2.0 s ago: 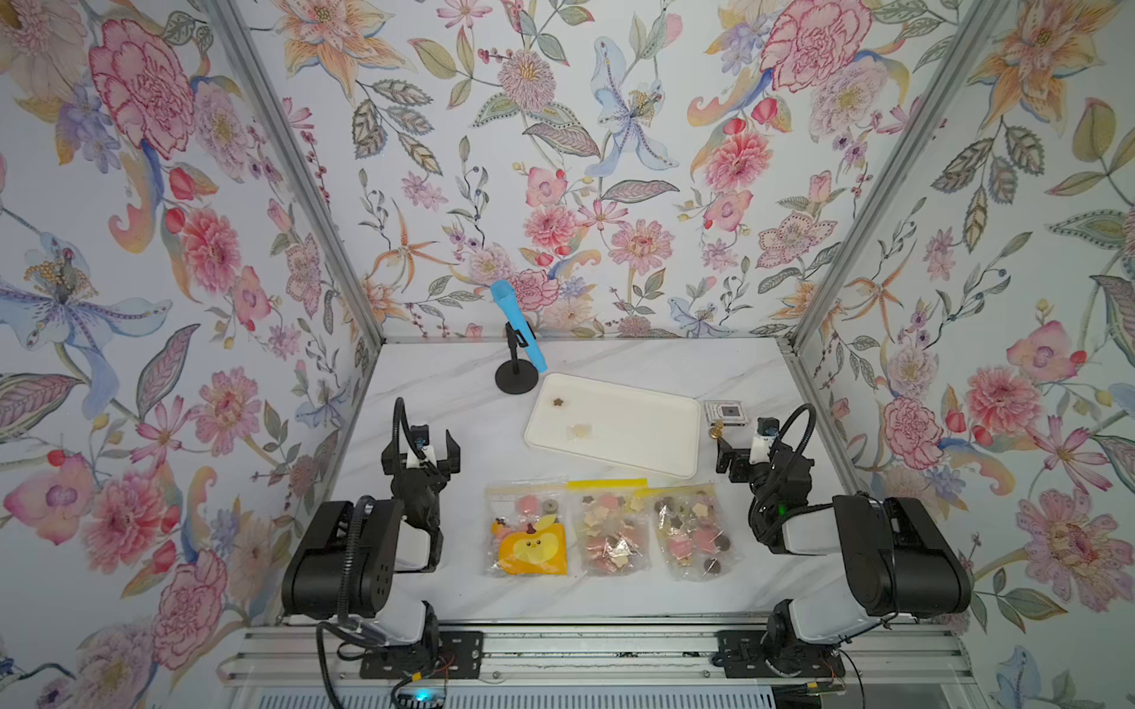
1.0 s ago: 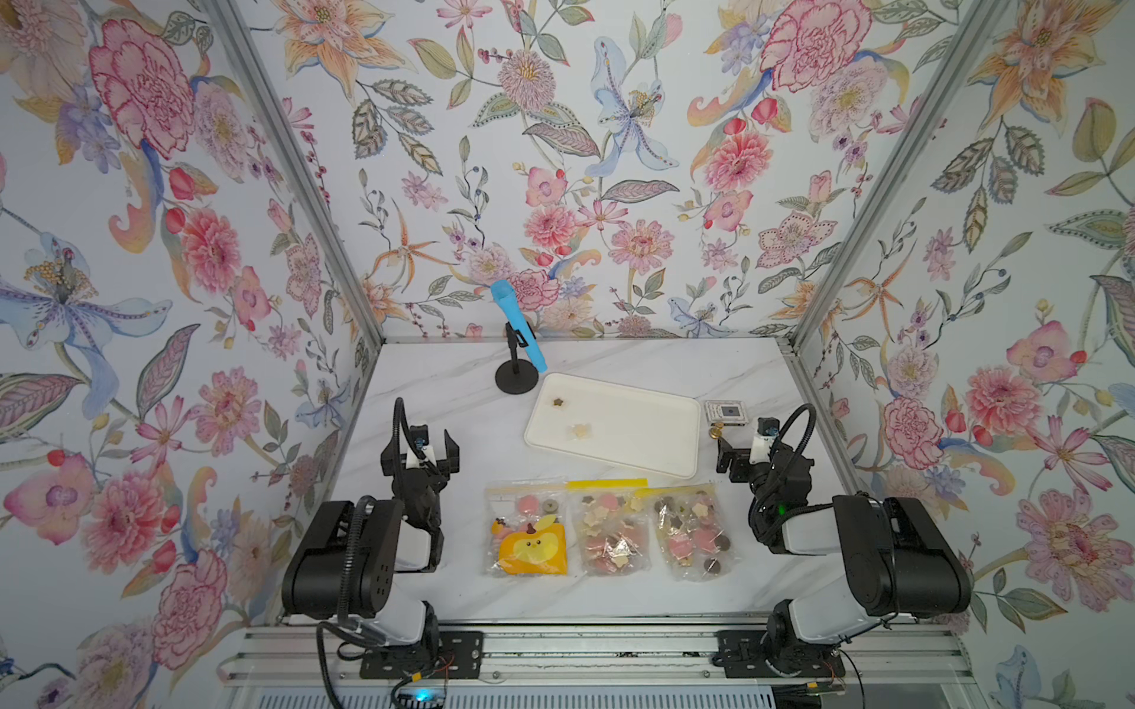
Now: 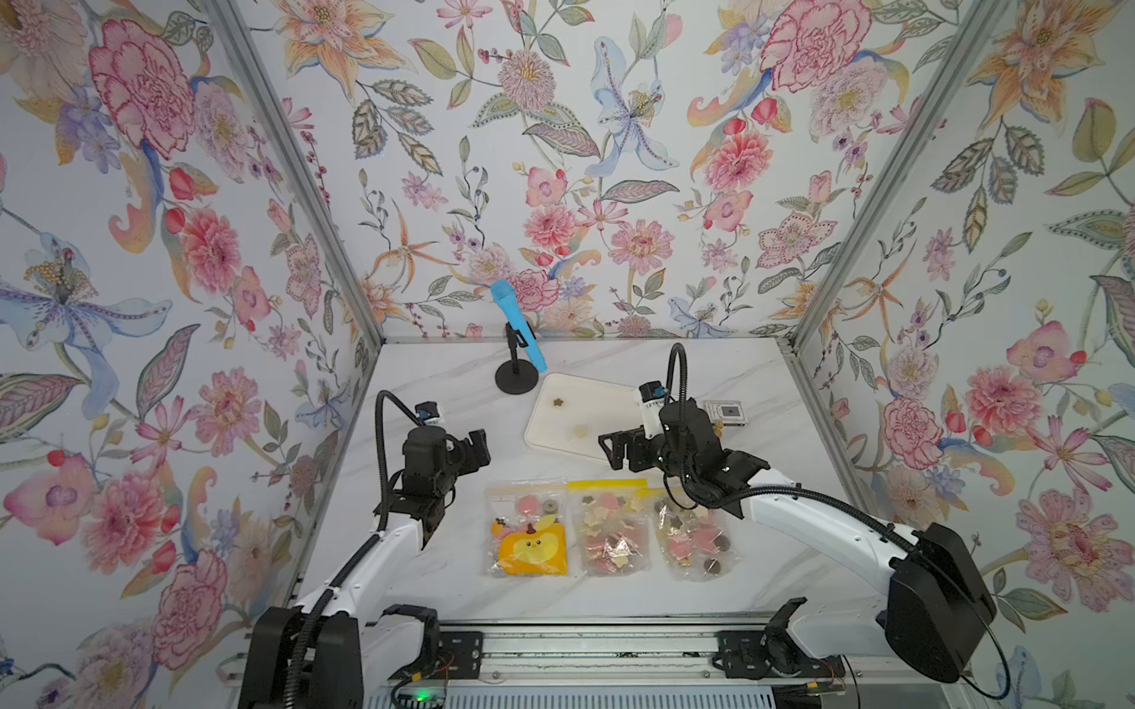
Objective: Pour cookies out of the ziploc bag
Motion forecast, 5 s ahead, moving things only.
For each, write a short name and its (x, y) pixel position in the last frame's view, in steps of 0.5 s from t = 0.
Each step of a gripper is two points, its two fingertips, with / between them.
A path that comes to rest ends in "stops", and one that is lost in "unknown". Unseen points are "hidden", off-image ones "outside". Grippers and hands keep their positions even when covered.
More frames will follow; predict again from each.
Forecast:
ziploc bag with yellow cartoon print: (528, 530) (528, 530) (529, 526) (530, 518) (532, 509) (536, 507) (540, 507) (544, 487) (551, 488) stops
assorted small round cookies: (530, 519) (530, 519) (531, 517) (533, 510) (535, 503) (538, 502) (540, 502) (544, 497) (551, 497) stops
robot's left gripper: (445, 442)/(483, 432) (474, 481)/(505, 470) (487, 496)/(510, 485) (503, 496)/(505, 495) (513, 463)/(513, 463) (535, 464)/(535, 464) (530, 461)/(537, 462) (516, 455)/(537, 454) (536, 462)/(547, 456) (545, 459)/(551, 453) (545, 455)/(551, 450)
robot's right gripper: (603, 437)/(642, 428) (574, 457)/(611, 453) (584, 469)/(620, 467) (587, 463)/(621, 462) (594, 461)/(611, 449) (576, 482)/(585, 471) (574, 488)/(574, 487) (556, 477)/(556, 477) (562, 471)/(563, 471) (555, 477)/(556, 476) (553, 478)/(554, 478)

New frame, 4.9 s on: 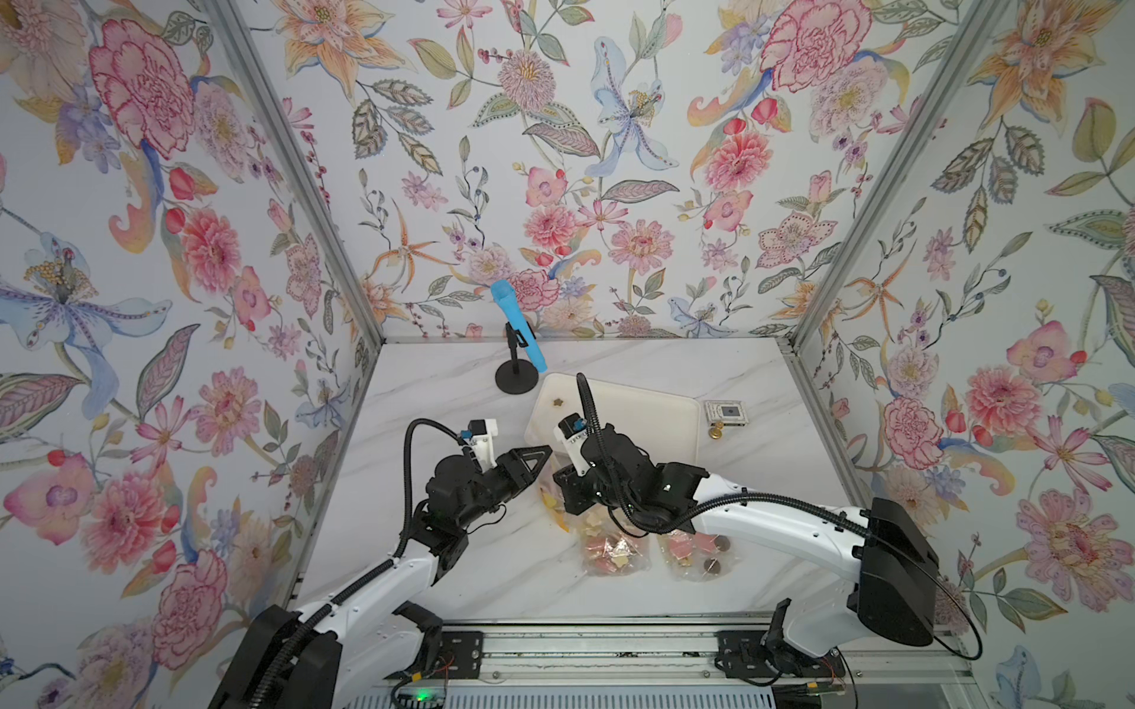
robot's right gripper: (554, 478)/(554, 478) (552, 480)/(557, 477) (564, 469)/(587, 458) (559, 459)/(572, 453) (558, 458)/(562, 457) (559, 458)/(561, 457) (558, 463)/(558, 463) (556, 463)/(556, 463) (557, 464)/(557, 464) (570, 454)/(570, 454) (594, 440)/(594, 440)

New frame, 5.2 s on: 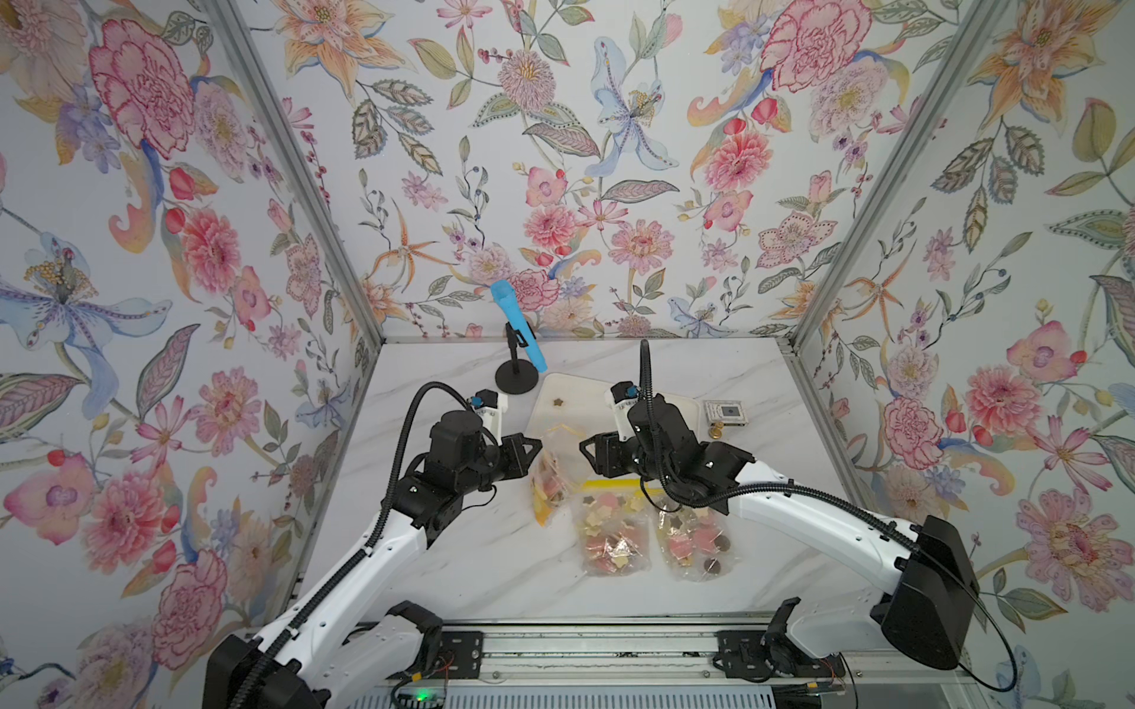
ziploc bag with yellow cartoon print: (551, 473) (544, 474) (543, 473) (544, 473) (553, 469) (581, 457) (585, 461) (585, 461) (586, 460) (590, 455) (594, 434)
assorted small round cookies: (548, 482) (541, 486) (541, 486) (544, 484) (554, 478) (581, 465) (591, 468) (591, 468) (591, 468) (594, 463) (594, 443)
robot's left gripper: (541, 444)/(541, 444) (544, 445)/(544, 445) (546, 444)/(546, 444) (546, 446)/(546, 446) (507, 434)/(528, 429) (519, 480)/(533, 471) (535, 483)/(542, 475) (547, 479)/(553, 473) (553, 479)/(556, 475) (557, 471)/(557, 471) (566, 426)/(566, 426)
robot's right gripper: (581, 446)/(601, 442) (578, 473)/(602, 442) (552, 517)/(568, 485) (557, 500)/(557, 500) (564, 459)/(564, 459) (600, 436)/(600, 436) (607, 434)/(607, 434) (607, 434)/(608, 434) (608, 432)/(608, 432) (610, 430)/(610, 430) (615, 404)/(615, 404)

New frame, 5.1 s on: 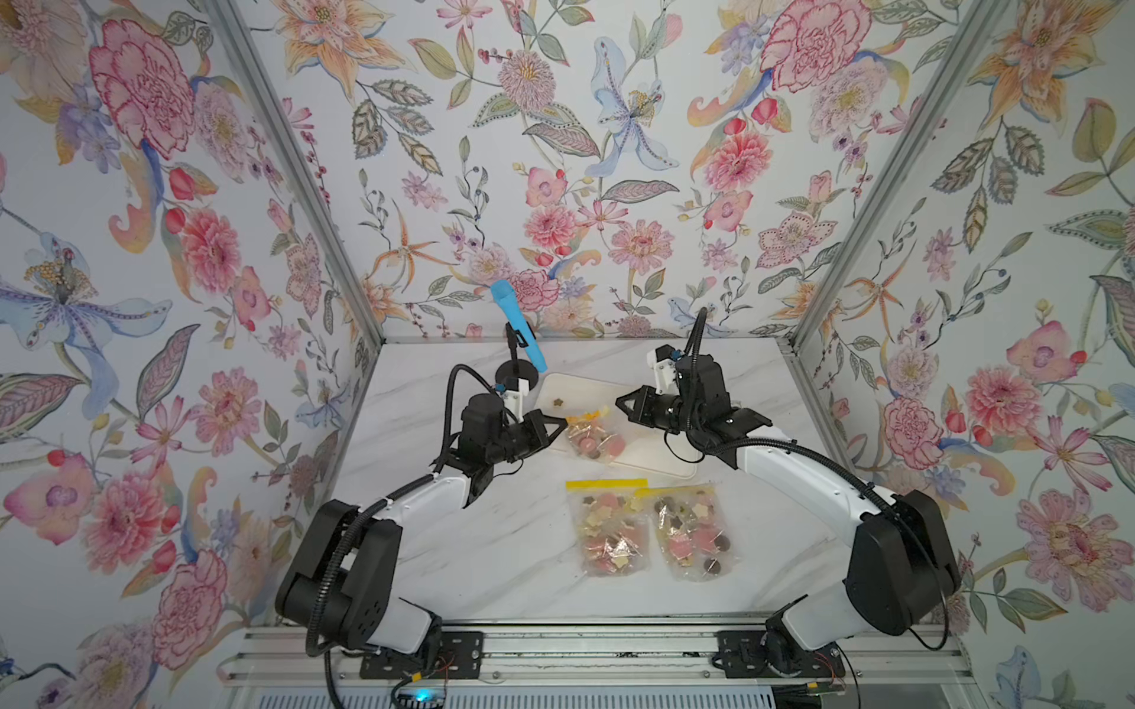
ziploc bag with yellow cartoon print: (594, 431) (595, 419) (600, 409) (603, 405) (602, 403) (601, 402) (603, 402) (611, 404) (626, 405) (616, 402) (613, 403)
assorted small round cookies: (594, 440) (592, 426) (595, 416) (599, 412) (599, 411) (601, 412) (605, 414) (614, 415) (627, 417) (620, 419) (617, 421)
robot's left gripper: (566, 423)/(566, 423) (565, 392)/(565, 392) (581, 379)/(581, 379) (591, 364)/(591, 364) (581, 365)/(581, 365) (582, 357)/(582, 357) (582, 359)/(582, 359) (583, 359)/(583, 359) (607, 358)/(607, 358) (603, 350)/(603, 350) (592, 351)/(592, 351)
robot's right gripper: (616, 401)/(617, 401) (622, 393)/(623, 393) (634, 413)/(634, 413) (634, 409)/(634, 409) (624, 408)/(624, 408) (627, 403)/(627, 403) (628, 403)/(631, 408) (635, 410)/(635, 410) (656, 414)/(656, 414) (641, 414)/(641, 414) (625, 411)/(625, 411)

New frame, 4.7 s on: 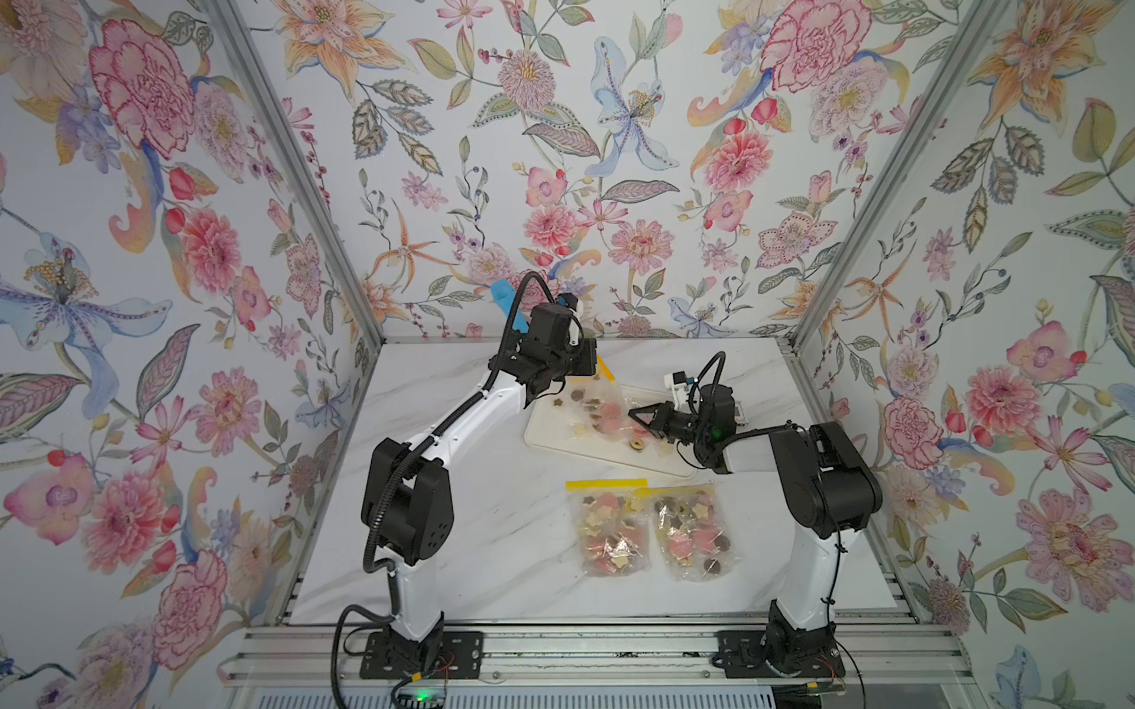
ziploc bag with yellow cartoon print: (607, 401) (617, 404) (622, 408) (599, 406) (599, 406) (598, 406) (593, 401) (580, 395) (568, 388) (479, 426) (441, 429)
robot's left gripper: (593, 350)/(593, 350) (603, 356)/(603, 356) (608, 354)/(608, 354) (587, 351)/(587, 351) (611, 348)/(611, 348) (595, 346)/(595, 346) (594, 349)/(594, 349) (598, 347)/(598, 347) (554, 347)/(554, 347) (453, 388)/(453, 388) (440, 445)/(456, 431)
robot's right gripper: (630, 413)/(630, 413) (640, 409)/(640, 409) (641, 416)/(641, 416) (619, 413)/(619, 413) (648, 408)/(648, 408) (616, 411)/(616, 411) (621, 405)/(621, 405) (634, 403)/(638, 408) (644, 404)/(653, 412) (629, 452)/(645, 456) (632, 480)/(651, 484)

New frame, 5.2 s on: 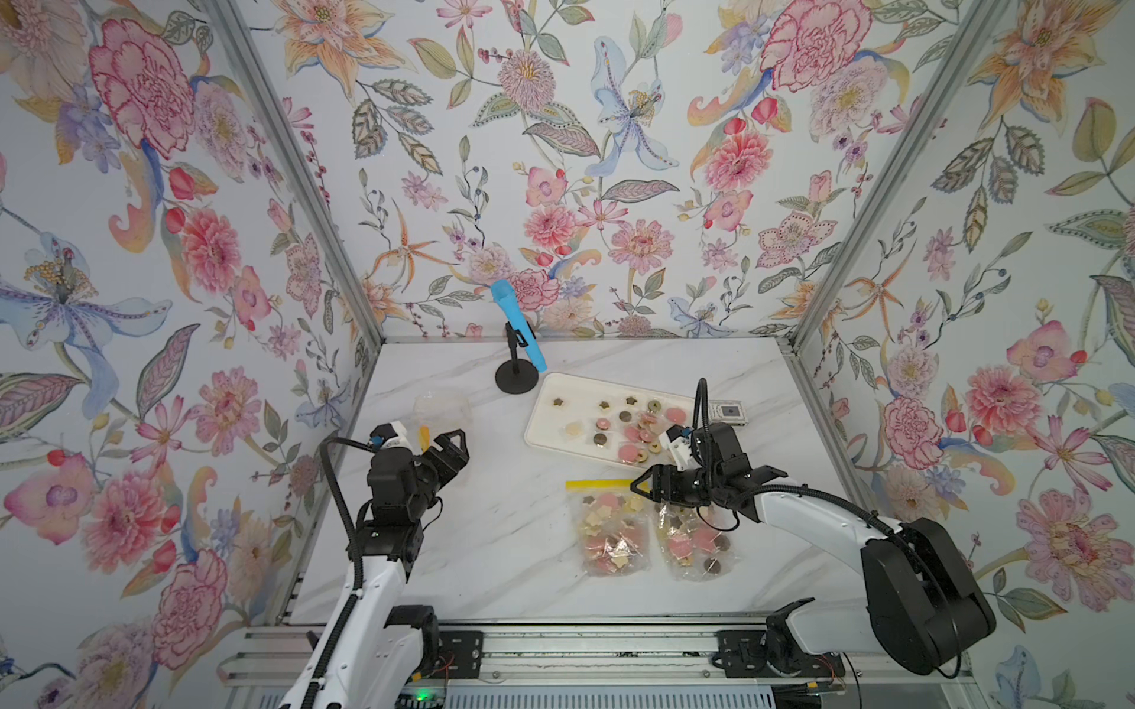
ziploc bag with yellow cartoon print: (433, 425) (422, 456) stops
cookie bag with yellow zip strip: (610, 526) (610, 526) (610, 526) (610, 526) (611, 526) (612, 525) (609, 515) (601, 495) (595, 480) (589, 473) (584, 475)
robot's left gripper: (437, 455)/(462, 433) (482, 471)/(504, 454) (536, 493)/(556, 480) (562, 492)/(580, 481) (568, 494)/(584, 484) (575, 493)/(582, 488) (583, 481)/(583, 481) (594, 448)/(594, 448) (598, 440)/(598, 440) (598, 451)/(598, 451) (594, 450)/(594, 450)
robot's right gripper: (632, 487)/(652, 491) (625, 499)/(647, 503) (636, 498)/(659, 505) (639, 495)/(661, 503) (631, 495)/(652, 502) (630, 493)/(650, 500) (631, 491)/(651, 497) (641, 472)/(661, 468) (637, 466)/(655, 453) (628, 469)/(643, 450) (618, 475)/(618, 474)

